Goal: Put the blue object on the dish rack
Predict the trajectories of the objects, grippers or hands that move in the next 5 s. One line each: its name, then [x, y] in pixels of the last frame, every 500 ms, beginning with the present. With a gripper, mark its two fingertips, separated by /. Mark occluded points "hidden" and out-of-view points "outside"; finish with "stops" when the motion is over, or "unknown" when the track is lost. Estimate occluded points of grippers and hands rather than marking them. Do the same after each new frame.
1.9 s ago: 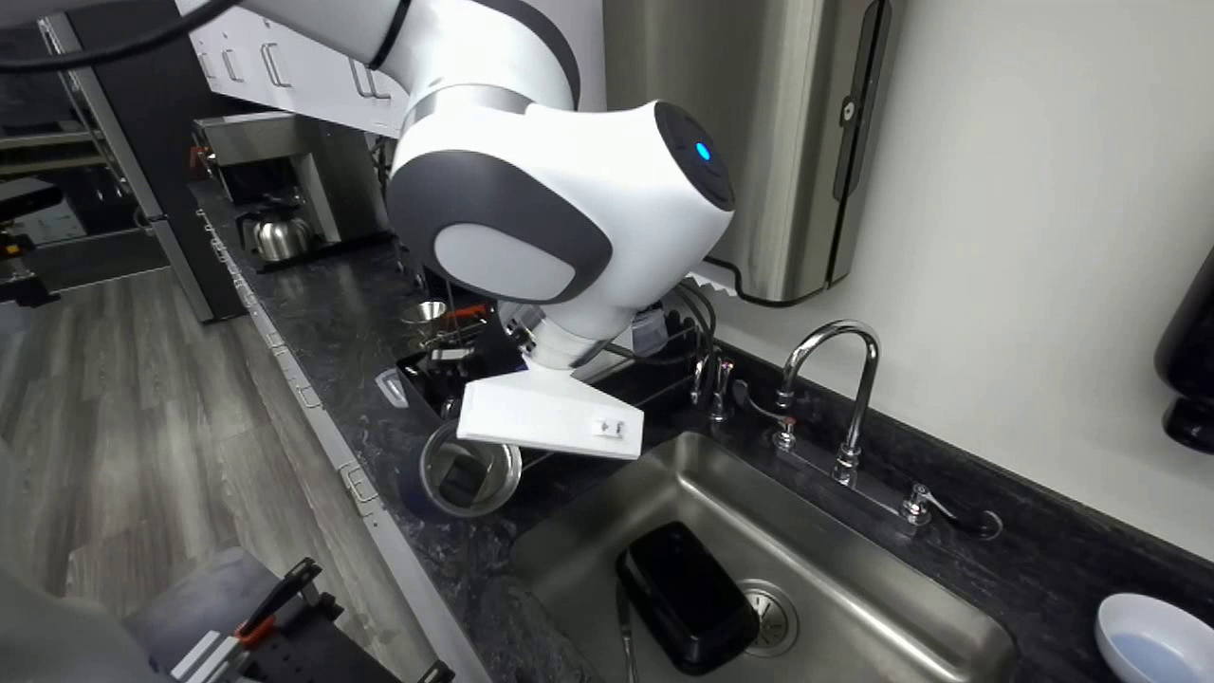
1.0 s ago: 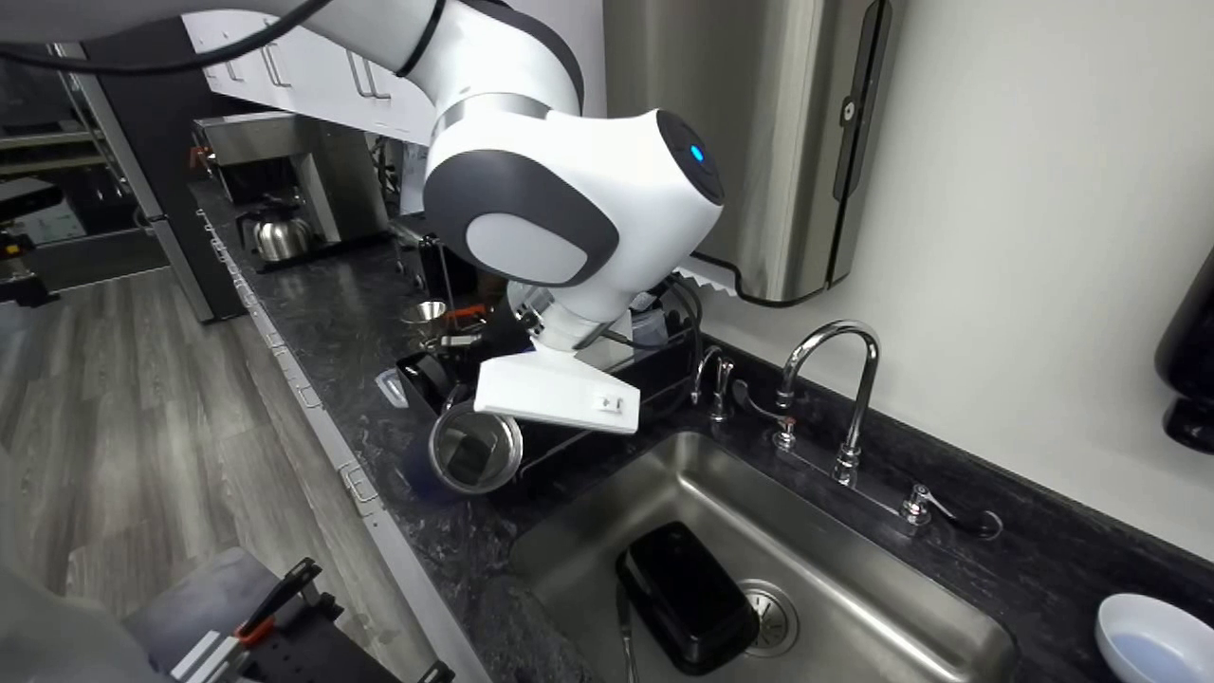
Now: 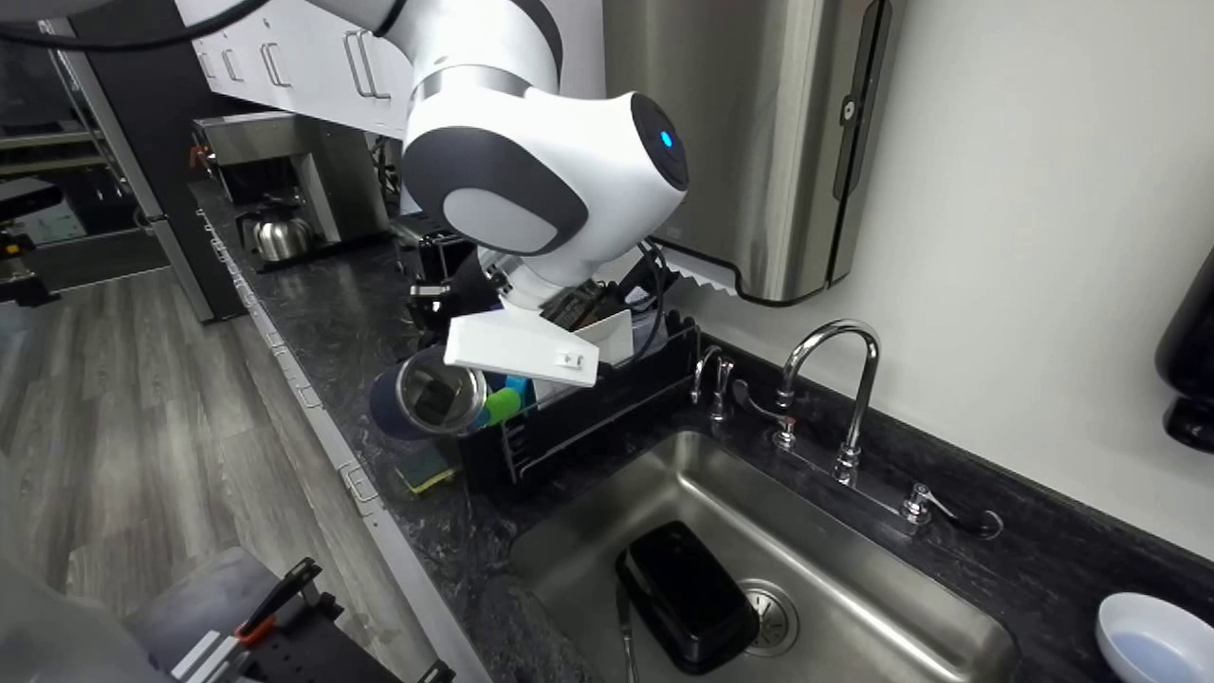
dark blue tumbler: [425, 397] [383, 336] [374, 313] [381, 305] [376, 299] [389, 283] [393, 283] [402, 281] [415, 278] [425, 276] [431, 274]
robot gripper: [417, 355]/[451, 404] [377, 295]/[407, 348] [370, 277]/[396, 328] [379, 271]/[398, 324] [376, 265]/[391, 318] [389, 250]/[404, 304] [393, 250]/[407, 304] [402, 249]/[416, 302] [414, 246]/[429, 299] [422, 244]/[438, 297] [427, 243]/[444, 295]

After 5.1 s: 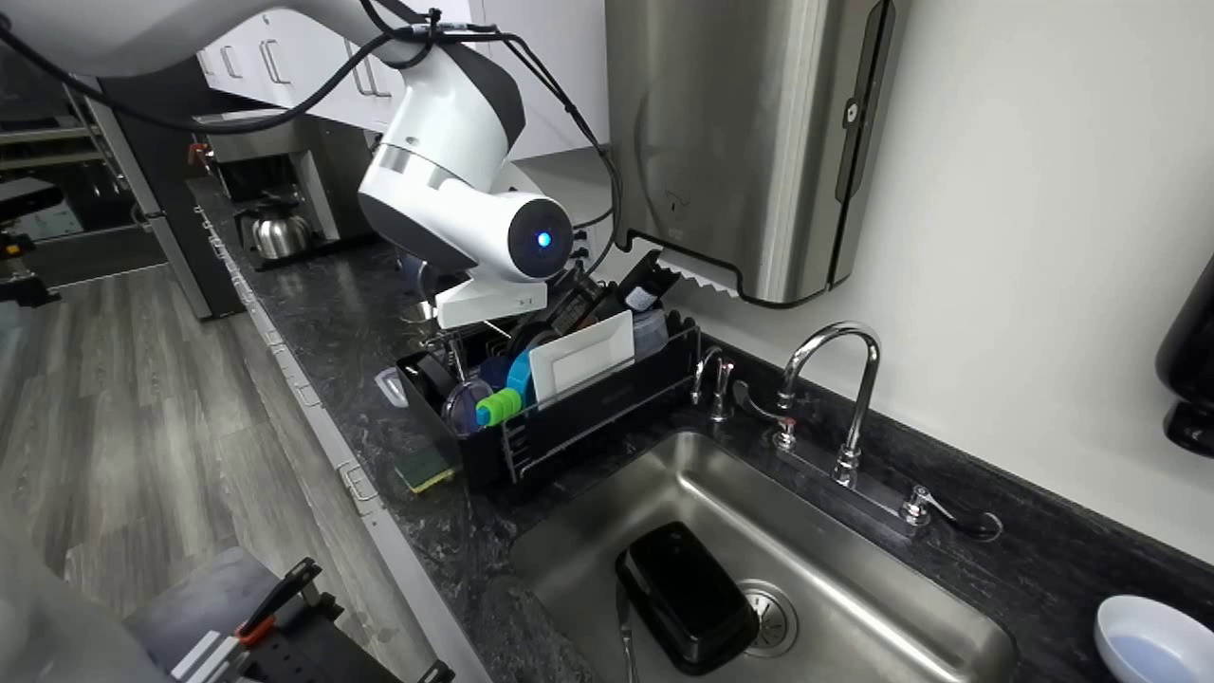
dark blue tumbler: [433, 273] [438, 281] [443, 289] [444, 290] [447, 289] stops
robot gripper: [429, 243]/[446, 294] [434, 251]/[451, 301] [439, 259]/[456, 308] [440, 256]/[458, 312] [438, 244]/[461, 318] [438, 241]/[460, 319] [437, 239]/[459, 319] [436, 237]/[457, 319] [432, 234]/[456, 318] [440, 232]/[466, 319] [474, 234]/[498, 326]

